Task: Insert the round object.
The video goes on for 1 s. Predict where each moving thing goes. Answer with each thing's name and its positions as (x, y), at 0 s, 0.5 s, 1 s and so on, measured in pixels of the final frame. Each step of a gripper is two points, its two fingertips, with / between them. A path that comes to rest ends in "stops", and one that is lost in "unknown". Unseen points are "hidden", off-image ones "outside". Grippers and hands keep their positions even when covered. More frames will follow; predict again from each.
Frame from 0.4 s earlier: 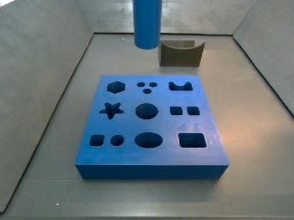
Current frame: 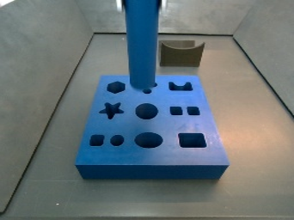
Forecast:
blue cylinder peg: (142, 42) (151, 57) (150, 76)
robot gripper: (120, 11)/(163, 11) (133, 45)/(170, 46) (134, 64)/(168, 65)

